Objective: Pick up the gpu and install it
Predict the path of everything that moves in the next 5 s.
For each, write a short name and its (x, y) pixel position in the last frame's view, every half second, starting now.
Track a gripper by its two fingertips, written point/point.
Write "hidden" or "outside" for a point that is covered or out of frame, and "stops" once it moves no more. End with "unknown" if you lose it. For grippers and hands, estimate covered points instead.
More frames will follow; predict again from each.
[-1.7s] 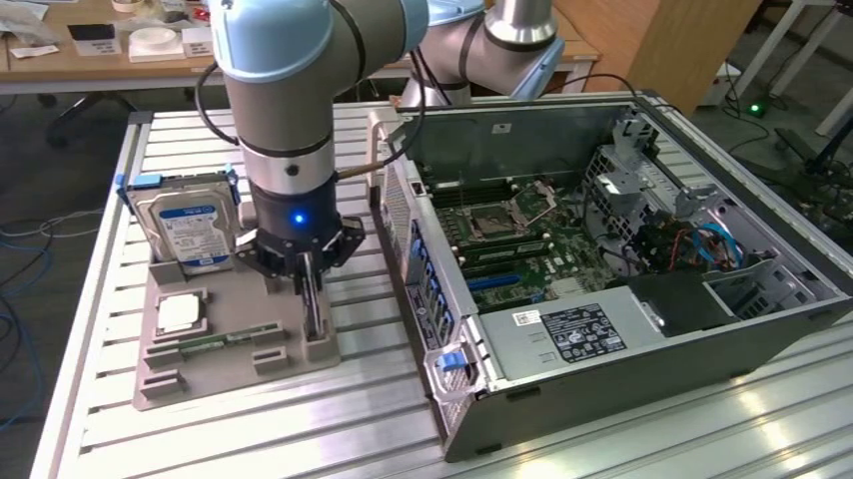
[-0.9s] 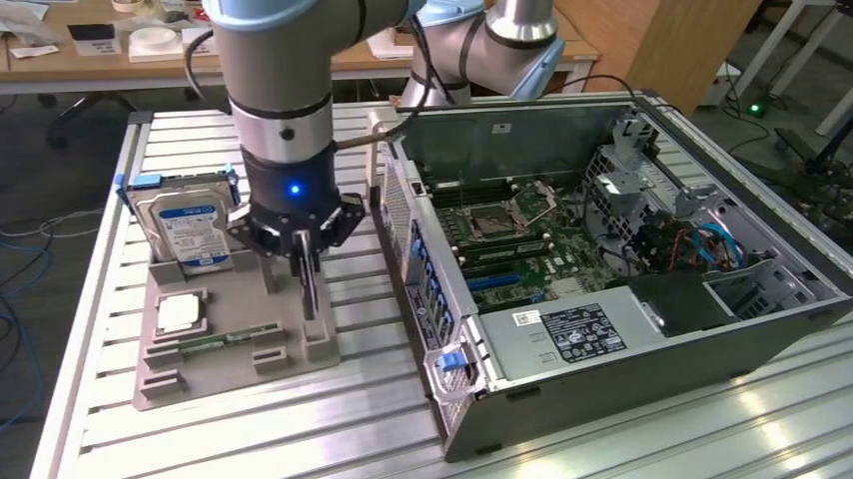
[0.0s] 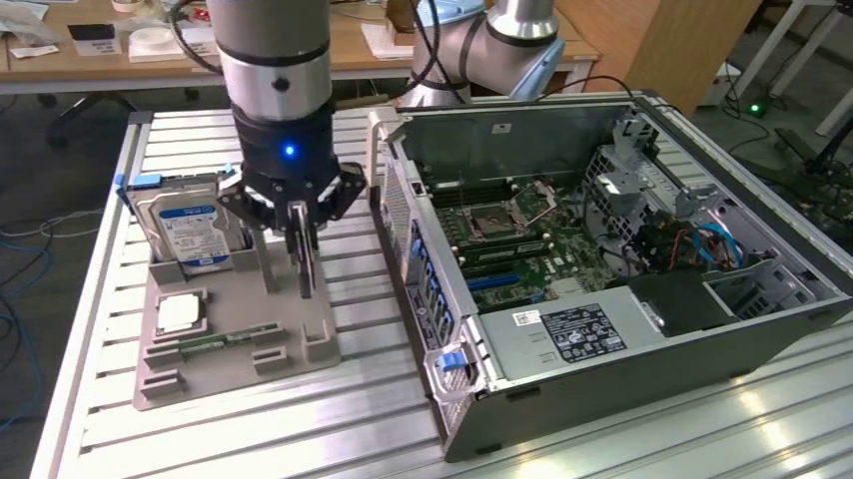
graphics card with black cooler: (301, 234) (298, 219) (296, 203) (293, 188) (291, 171) (289, 157) (287, 145) (285, 134) (295, 134) (305, 133) (320, 131)
gripper: (309, 247)/(292, 249) (308, 233)/(289, 235) (306, 217)/(287, 219) (304, 200)/(285, 202) (302, 185)/(282, 187) (301, 170)/(280, 172) (299, 153)/(277, 155) (299, 150)/(277, 152) (301, 150)/(280, 152) (316, 149)/(295, 150) (330, 148)/(309, 149)

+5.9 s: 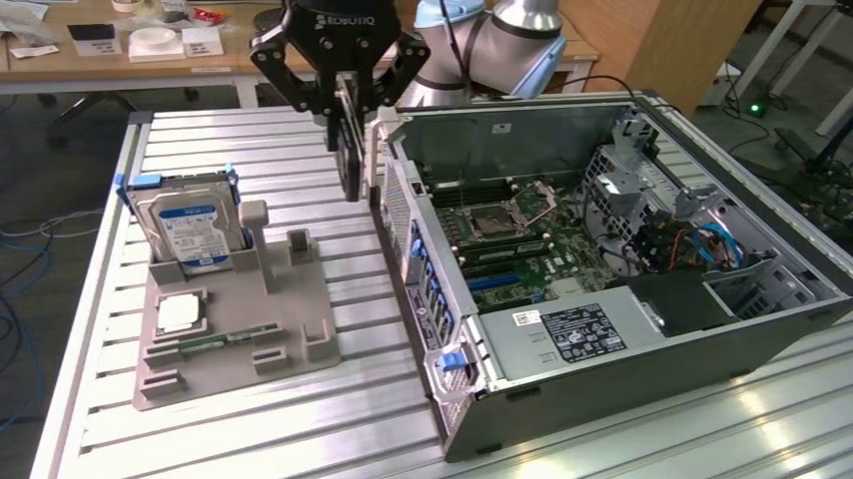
graphics card with black cooler: (346, 129) (359, 128) (371, 127) (383, 126) (396, 125) (410, 124) (422, 124) (434, 124) (445, 123) (458, 122) (477, 121)
gripper: (353, 146)/(333, 147) (364, 145)/(343, 146) (374, 144)/(355, 146) (387, 143)/(367, 145) (398, 142)/(378, 144) (409, 141)/(390, 143) (422, 140)/(403, 142) (433, 139)/(414, 141) (444, 139)/(426, 140) (454, 138)/(436, 139) (467, 137)/(450, 138)

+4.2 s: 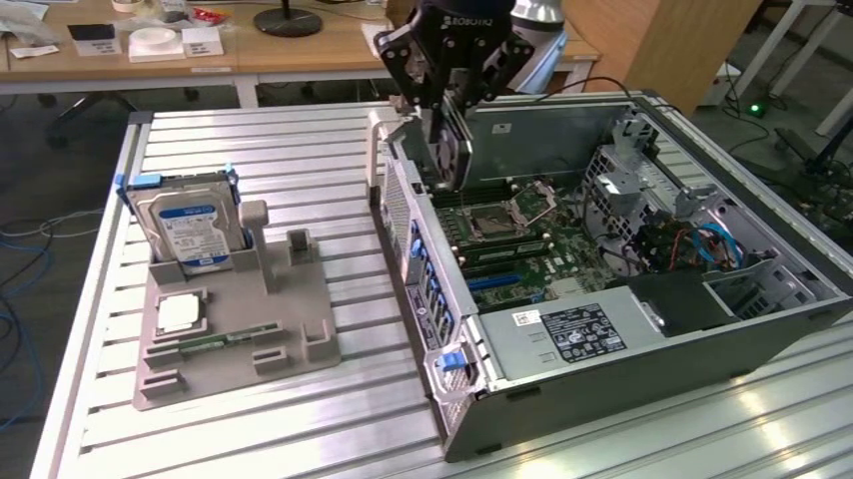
graphics card with black cooler: (449, 122) (464, 121) (490, 120) (506, 120) (517, 119) (528, 118) (538, 117) (548, 116) (558, 116) (567, 115) (577, 115)
gripper: (448, 138)/(430, 140) (458, 137)/(441, 139) (485, 135)/(468, 137) (504, 134)/(488, 135) (514, 133)/(498, 134) (524, 132)/(508, 134) (535, 132)/(519, 133) (546, 131)/(530, 132) (556, 130)/(540, 131) (566, 129)/(551, 131) (578, 129)/(563, 130)

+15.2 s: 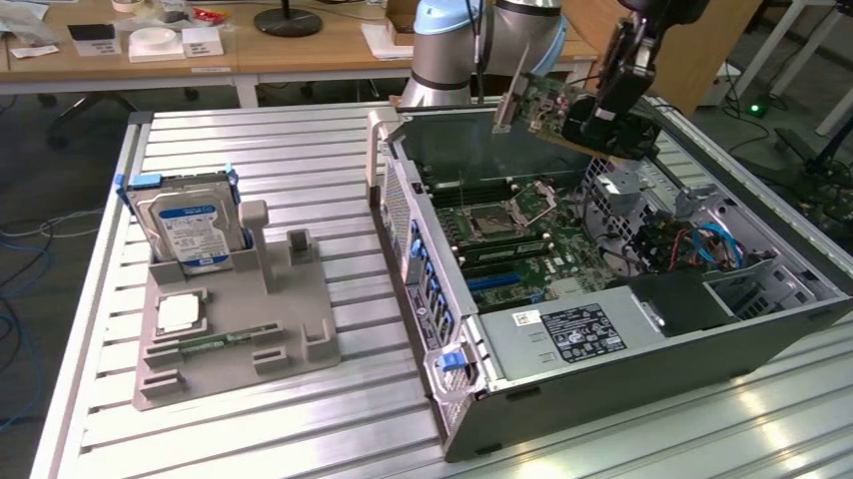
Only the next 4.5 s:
graphics card with black cooler: (581, 116) (581, 116) (582, 118) (583, 120) (584, 123) (584, 124) (584, 125) (583, 127) (582, 129) (581, 134)

